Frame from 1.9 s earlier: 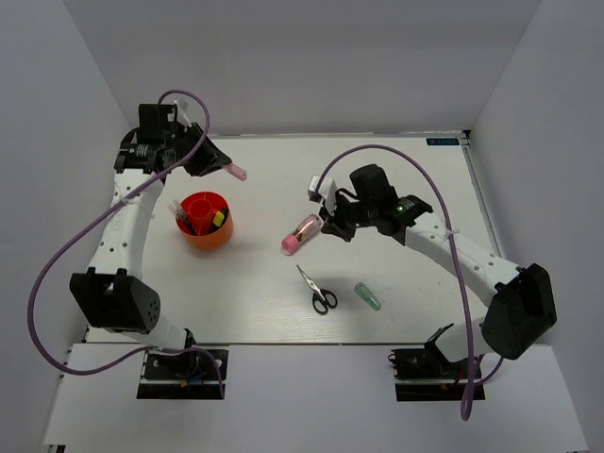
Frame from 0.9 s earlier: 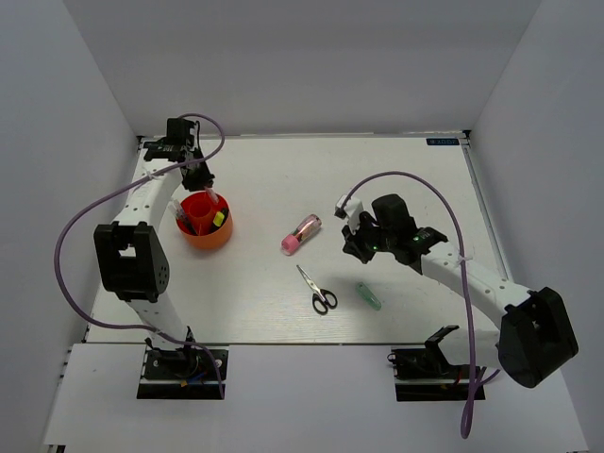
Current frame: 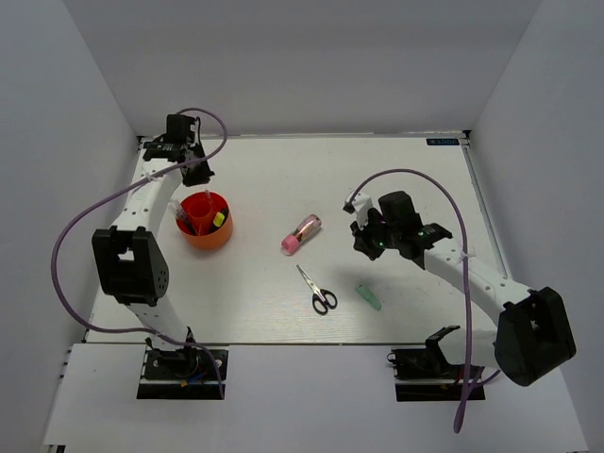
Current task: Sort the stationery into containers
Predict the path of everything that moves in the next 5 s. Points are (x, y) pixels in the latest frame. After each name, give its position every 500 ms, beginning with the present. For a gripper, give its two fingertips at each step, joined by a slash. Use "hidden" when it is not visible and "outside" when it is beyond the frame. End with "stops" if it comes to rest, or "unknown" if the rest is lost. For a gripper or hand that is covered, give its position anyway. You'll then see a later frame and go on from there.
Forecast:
small green highlighter: (368, 296) (368, 296) (368, 296) (371, 297) (368, 290) (338, 261) (272, 206) (225, 178) (213, 175) (210, 194) (212, 198)
robot's left gripper: (206, 181)/(206, 181) (211, 240)/(237, 237) (212, 260)/(238, 258) (209, 259)/(235, 258) (206, 259)/(232, 259) (201, 252)/(227, 252) (187, 240)/(216, 239) (181, 234)/(210, 234) stops
robot's right gripper: (355, 246)/(355, 246) (364, 284)/(373, 268) (359, 295)/(367, 280) (360, 292)/(366, 282) (360, 291)/(364, 285) (328, 249)/(331, 242) (261, 197)/(263, 190) (213, 168)/(216, 161) (206, 162)/(209, 155) (202, 186)/(205, 180) (205, 192)/(207, 186)

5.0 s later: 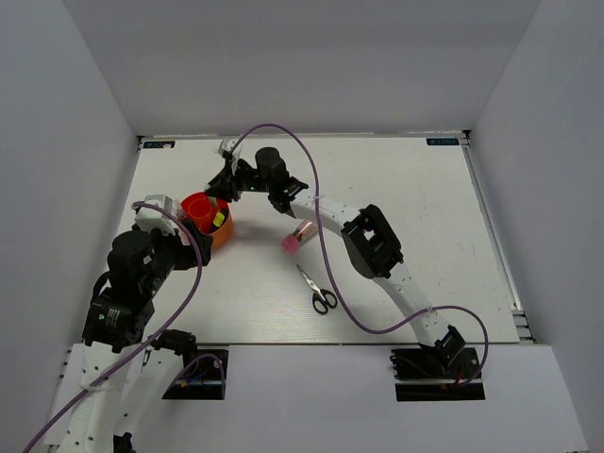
robot's left gripper: (181, 236)/(210, 236) (181, 236)/(210, 236) (184, 236)/(210, 236) (219, 239)/(225, 239) (228, 243)/(249, 241) (252, 224)/(267, 224) (274, 252)/(276, 252) (267, 275)/(276, 280) (304, 280)/(313, 293) (331, 286)/(337, 301) (332, 287)/(337, 301)
robot's right gripper: (205, 192)/(207, 186) (205, 196)/(210, 183) (216, 194)/(221, 186) (261, 159)/(261, 159) (328, 239)/(334, 230) (347, 271)/(353, 262) (352, 269)/(352, 269) (350, 274)/(351, 273) (377, 241)/(377, 241) (393, 233)/(393, 233) (393, 234)/(393, 234)

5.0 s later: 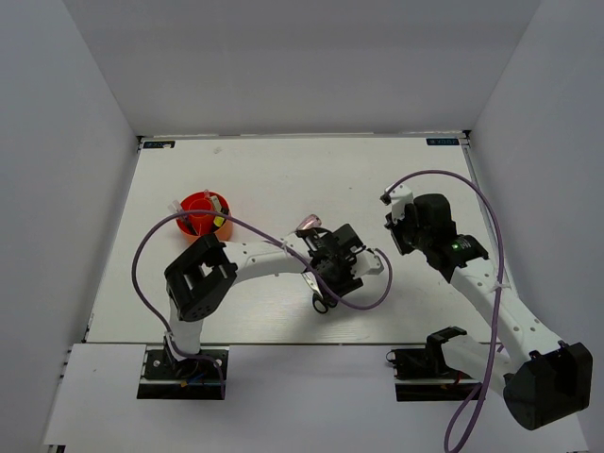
black-handled scissors: (318, 291) (318, 291) (318, 291) (317, 293) (316, 294) (316, 293) (315, 293) (314, 293) (301, 282) (276, 256) (236, 203)
robot's left gripper: (332, 287)/(336, 301) (328, 282)/(333, 296) (328, 280)/(332, 291) (327, 280)/(330, 287) (325, 277)/(331, 288) (327, 280)/(331, 286) (328, 281)/(330, 284) (327, 282)/(327, 282) (305, 285)/(305, 285) (284, 240)/(284, 240) (229, 182)/(229, 182)

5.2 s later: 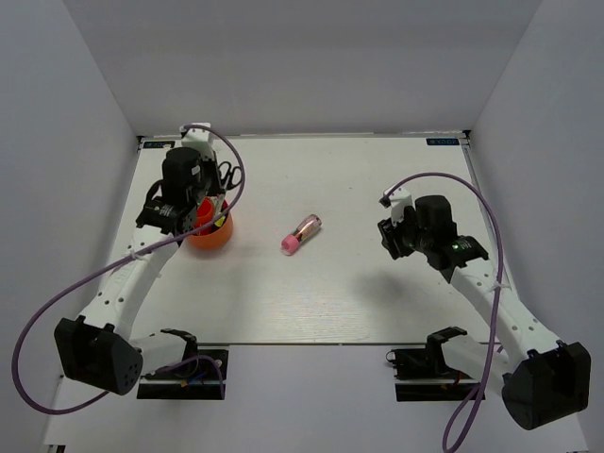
black-handled scissors: (224, 187) (200, 166) (189, 165) (190, 172) (190, 184) (193, 190) (194, 192) (193, 192) hidden (193, 192) (193, 192)
robot's left gripper: (218, 172)/(218, 172) (185, 146)/(185, 146) (176, 149)/(176, 149) (179, 161)/(179, 161) (179, 174)/(179, 174) (179, 181)/(181, 180) (175, 185)/(183, 182) (171, 168)/(194, 162) (250, 220)/(271, 225) (274, 238)/(296, 251) (293, 221)/(312, 237)

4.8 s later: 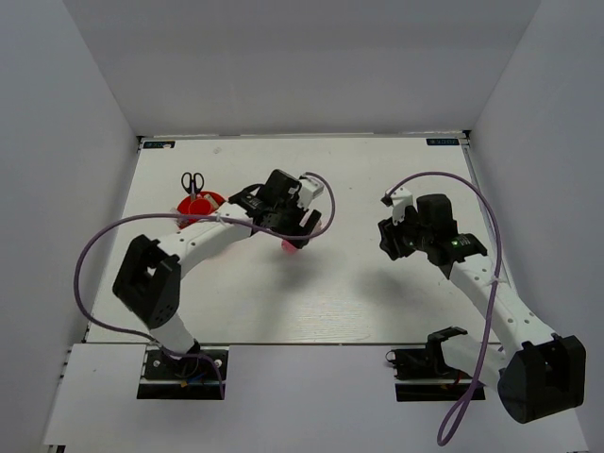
clear tube with pink cap: (301, 234) (301, 234) (301, 234) (301, 234) (298, 232) (293, 234) (275, 214) (219, 207) (203, 201) hidden hidden
robot's left gripper: (286, 226)/(307, 242) (299, 213)/(318, 229) (299, 217)/(318, 231) (300, 216)/(317, 229) (300, 218)/(313, 228) (297, 219)/(309, 229) (277, 188)/(294, 196) (205, 178)/(225, 179) (183, 174)/(203, 173) (181, 168)/(200, 167) (178, 168)/(197, 167)
robot's right gripper: (381, 245)/(393, 236) (380, 245)/(393, 236) (380, 245)/(393, 236) (380, 245)/(393, 236) (380, 245)/(392, 237) (380, 245)/(392, 237) (380, 245)/(391, 237) (383, 245)/(383, 245) (382, 247)/(382, 247) stops

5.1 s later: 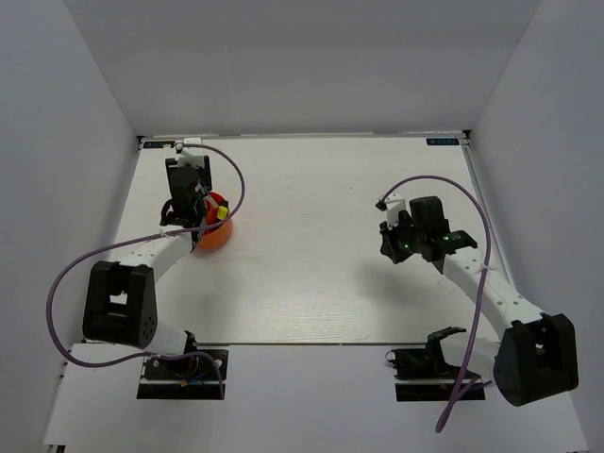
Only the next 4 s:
robot's left gripper: (178, 169)/(197, 167) (180, 175)/(199, 173) (182, 183)/(200, 181) (181, 186)/(199, 183) (183, 193)/(201, 190) (183, 197)/(204, 193) (183, 200)/(207, 196) (200, 189)/(215, 188) (225, 251)/(251, 257)
robot's right gripper: (381, 250)/(381, 250) (381, 251)/(381, 251) (381, 251)/(381, 251) (381, 251)/(381, 251) (382, 251)/(382, 251) (382, 250)/(382, 250) (382, 251)/(382, 250) (371, 257)/(394, 243) (381, 240)/(409, 234)

